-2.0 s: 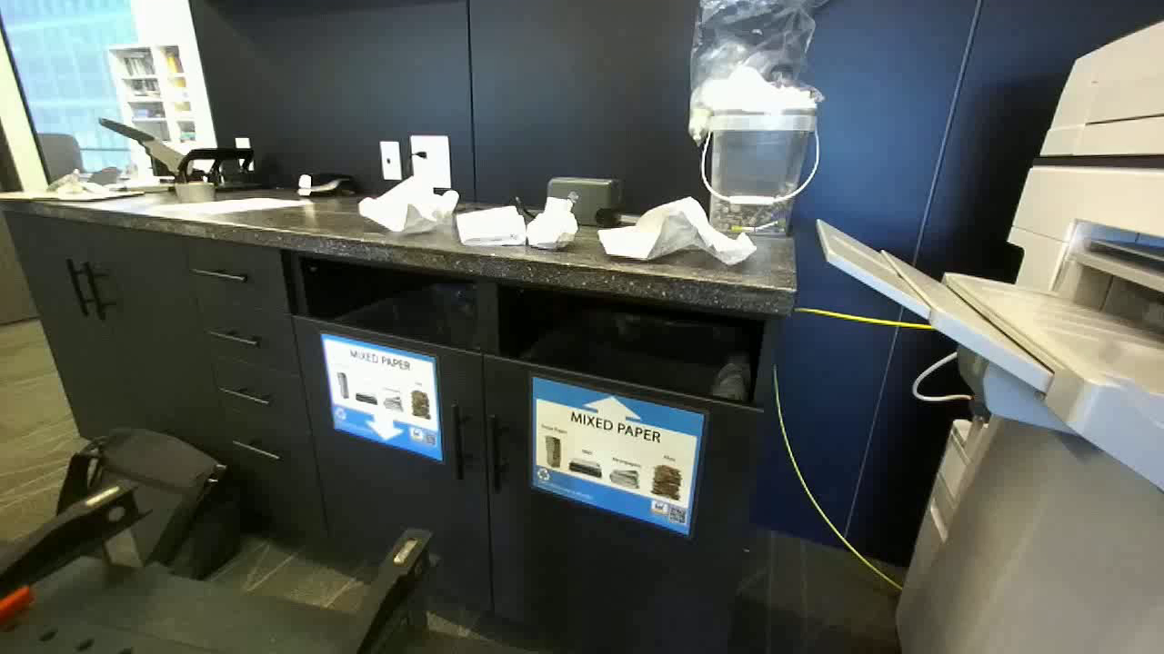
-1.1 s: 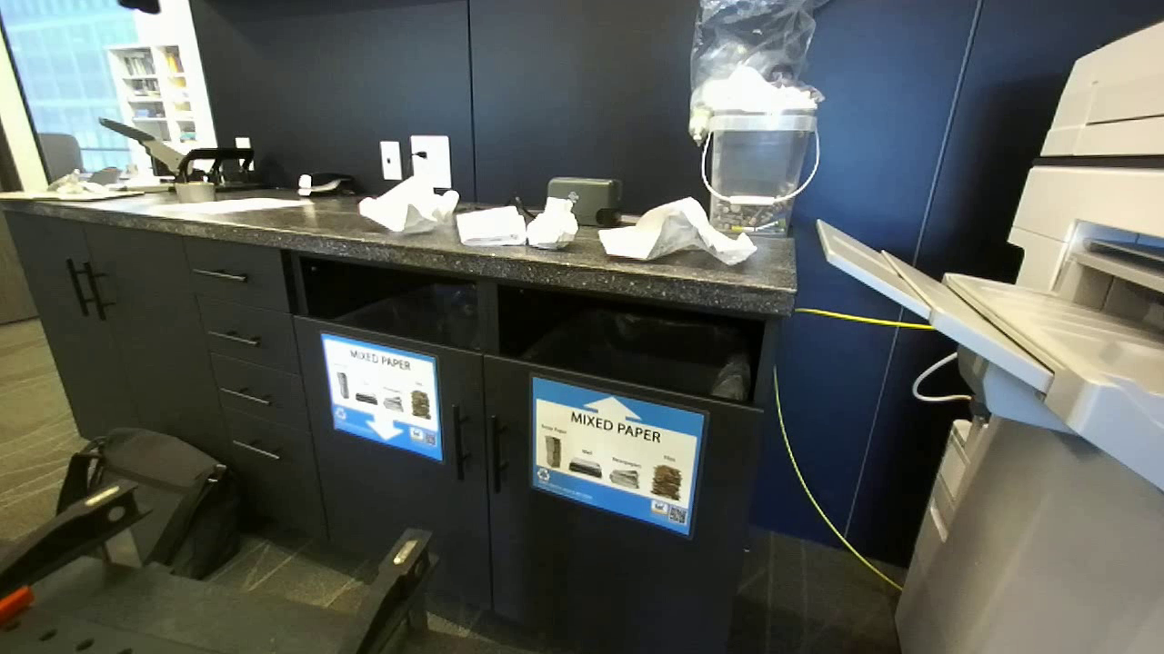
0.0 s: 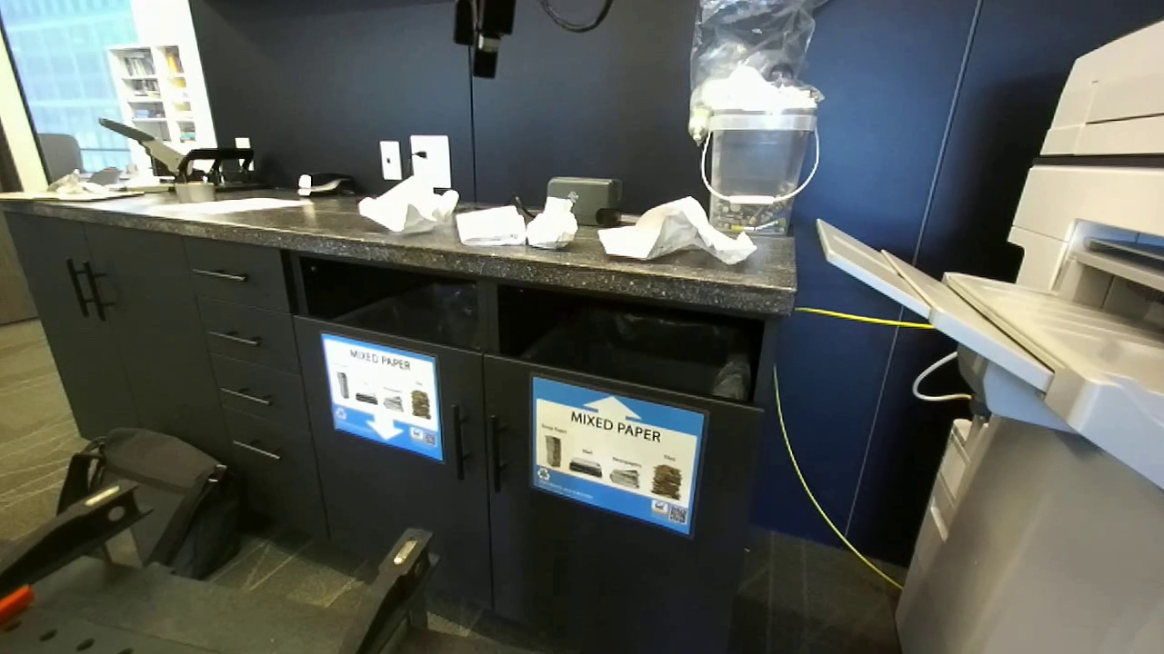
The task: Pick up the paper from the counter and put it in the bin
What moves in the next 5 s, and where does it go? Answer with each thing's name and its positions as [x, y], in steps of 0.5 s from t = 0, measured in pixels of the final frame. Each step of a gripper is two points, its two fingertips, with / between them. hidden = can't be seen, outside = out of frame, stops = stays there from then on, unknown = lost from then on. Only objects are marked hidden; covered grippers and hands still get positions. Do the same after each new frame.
large crumpled white paper: [677, 231] [677, 231] [677, 231] [677, 231] [677, 231] [677, 231] [679, 234] [681, 231] [637, 237] [578, 272] [512, 319]
gripper: [490, 77]/[471, 47] [577, 127]/[577, 94] [630, 207]/[647, 175] [663, 219]/[688, 186] [668, 226]/[693, 194] [674, 235]/[699, 203] [689, 239]/[702, 221] [694, 233]/[697, 229] [660, 241]/[662, 238] [580, 249]/[581, 248] [490, 300]/[491, 298]

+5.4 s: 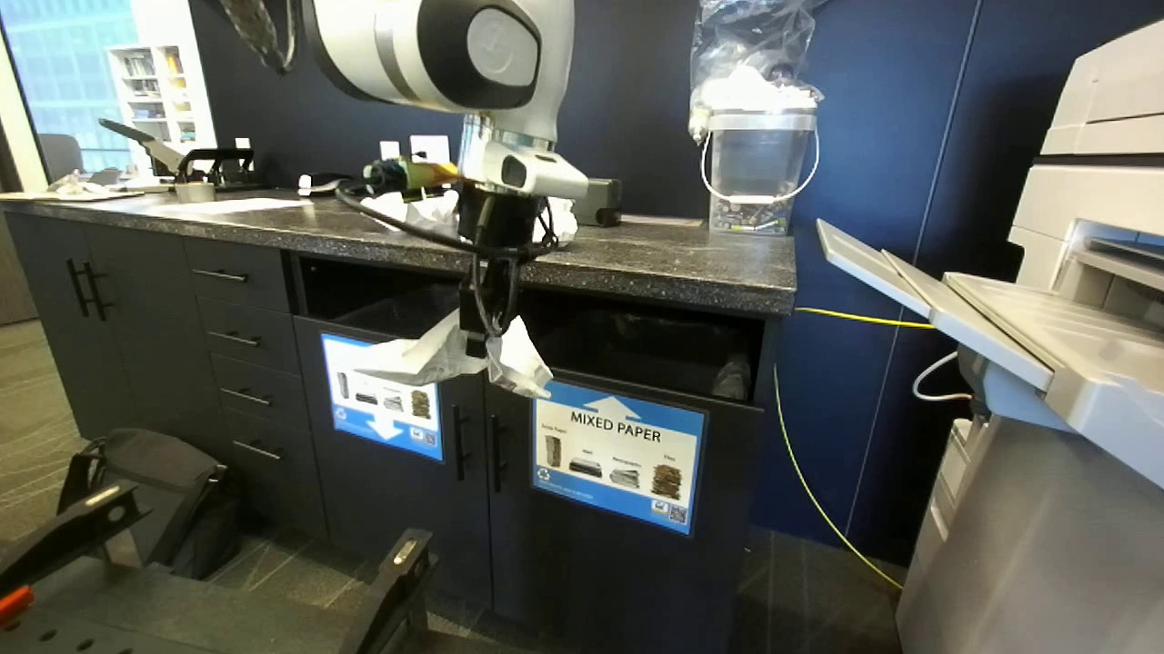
large crumpled white paper: [460, 356] [485, 389] [535, 389] [552, 377] [575, 354] hidden hidden hidden hidden hidden hidden
gripper: [479, 355]/[480, 353] [504, 393]/[506, 388] [545, 392]/[546, 387] [554, 386]/[553, 380] [575, 356]/[573, 350] [606, 338]/[604, 333] [611, 344]/[609, 339] [614, 348]/[612, 343] [628, 348]/[626, 343] [637, 351]/[635, 346] [643, 356]/[640, 351]

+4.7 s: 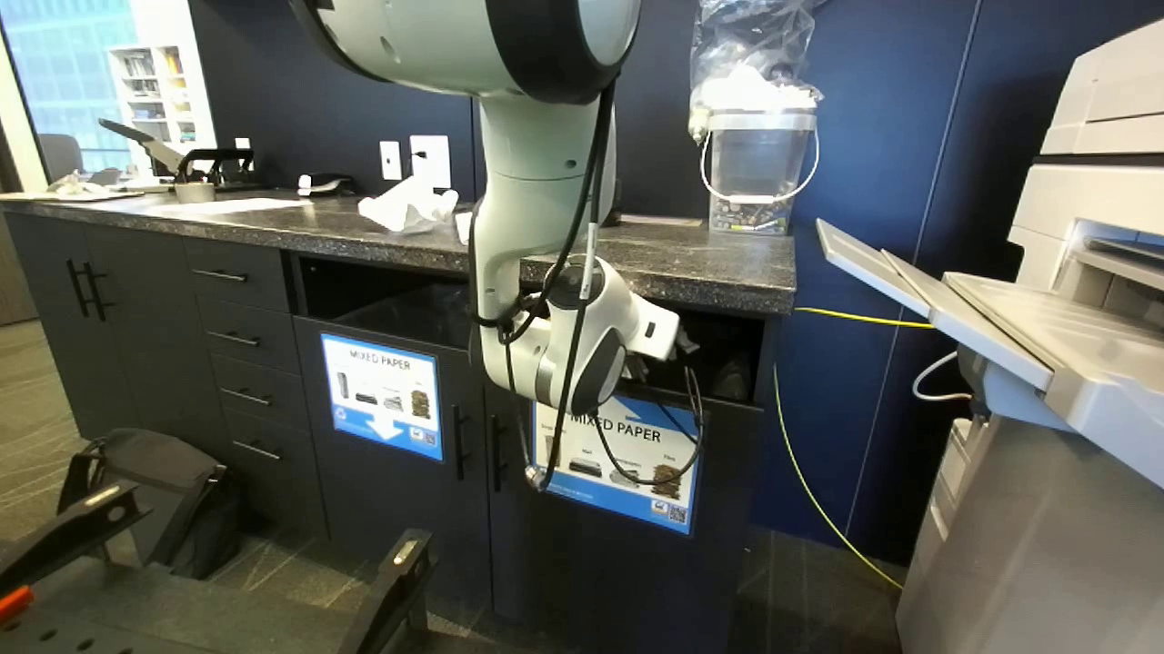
gripper: [640, 353]/[638, 349] [643, 359]/[640, 355] [645, 365]/[636, 357] [654, 377]/[625, 354] [658, 380]/[617, 361] [663, 348]/[618, 344] [641, 347]/[596, 344] [628, 357]/[582, 352] [609, 362]/[562, 357] [581, 356]/[529, 354] [553, 346]/[489, 347]

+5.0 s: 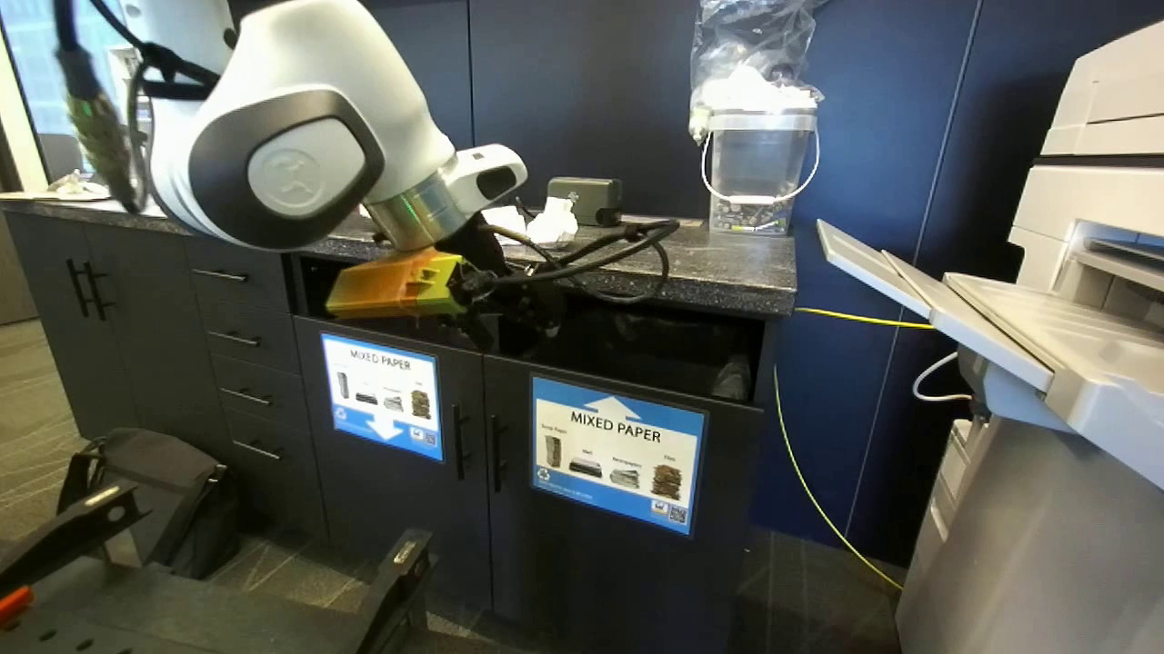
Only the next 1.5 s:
gripper: [553, 346]/[489, 347] [552, 354]/[472, 360] [560, 366]/[473, 376] [540, 326]/[451, 335]

